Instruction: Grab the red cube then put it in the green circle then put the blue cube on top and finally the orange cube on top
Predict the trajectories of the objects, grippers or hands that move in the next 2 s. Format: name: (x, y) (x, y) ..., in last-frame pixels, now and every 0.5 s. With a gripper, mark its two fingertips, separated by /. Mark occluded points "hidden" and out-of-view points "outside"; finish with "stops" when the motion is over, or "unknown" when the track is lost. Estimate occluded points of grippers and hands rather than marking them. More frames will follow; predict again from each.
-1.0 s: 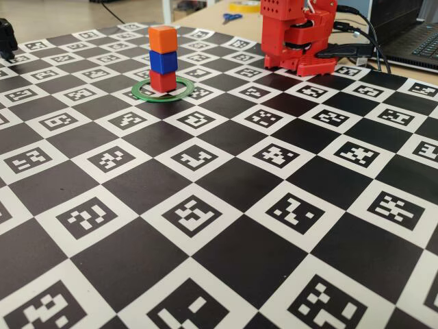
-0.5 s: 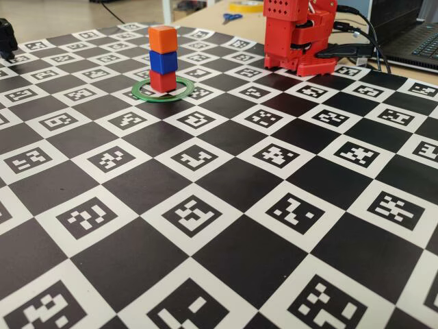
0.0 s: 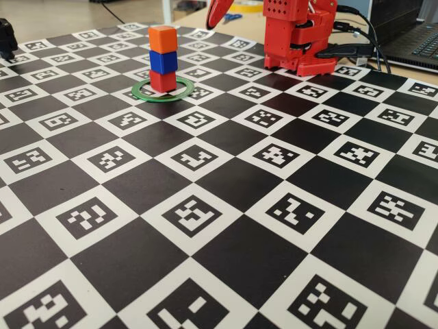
red robot gripper: (207, 29)/(211, 28) (219, 58)/(223, 57) (228, 81)/(233, 80) (230, 81)/(235, 80) (233, 81)/(237, 80)

